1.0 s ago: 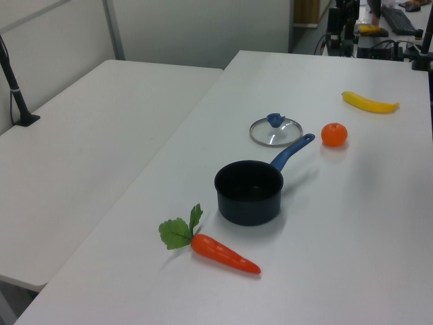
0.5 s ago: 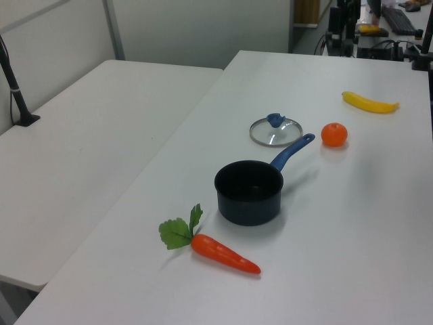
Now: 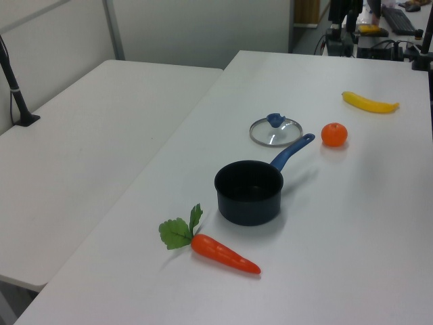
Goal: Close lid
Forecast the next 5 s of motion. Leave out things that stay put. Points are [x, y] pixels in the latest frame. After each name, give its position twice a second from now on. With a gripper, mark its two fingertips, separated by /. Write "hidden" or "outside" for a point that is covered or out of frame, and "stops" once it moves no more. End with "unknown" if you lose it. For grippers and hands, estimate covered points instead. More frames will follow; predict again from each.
glass lid with blue knob: [276, 131] [276, 131] [276, 131] [276, 131] [276, 131] [276, 131] [276, 131] [276, 130] [274, 126] [285, 96] [288, 89]
gripper: [350, 32]/[336, 39] [331, 38]/[315, 44] [311, 66]/[294, 73] [296, 97]/[278, 105] [286, 108]/[268, 117] [284, 114]/[267, 123] [283, 116]/[268, 124] [281, 117]/[269, 124] [280, 114]/[268, 120] [293, 81]/[280, 86] [295, 75]/[282, 80]

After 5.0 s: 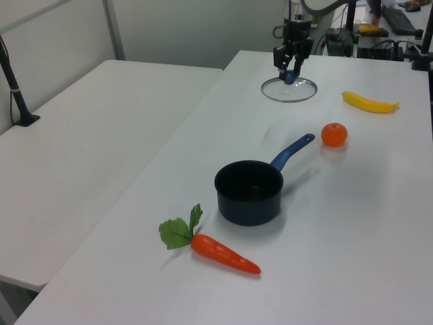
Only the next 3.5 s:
glass lid with blue knob: [289, 88] [271, 111] [263, 140] [255, 160] [251, 176] [248, 179] stops
gripper: [295, 74]/[283, 79] [277, 94]/[264, 101] [266, 119]/[254, 128] [256, 144]/[243, 154] [255, 158]/[243, 168] [251, 161]/[239, 171] [254, 156]/[236, 172] [261, 110]/[240, 123]

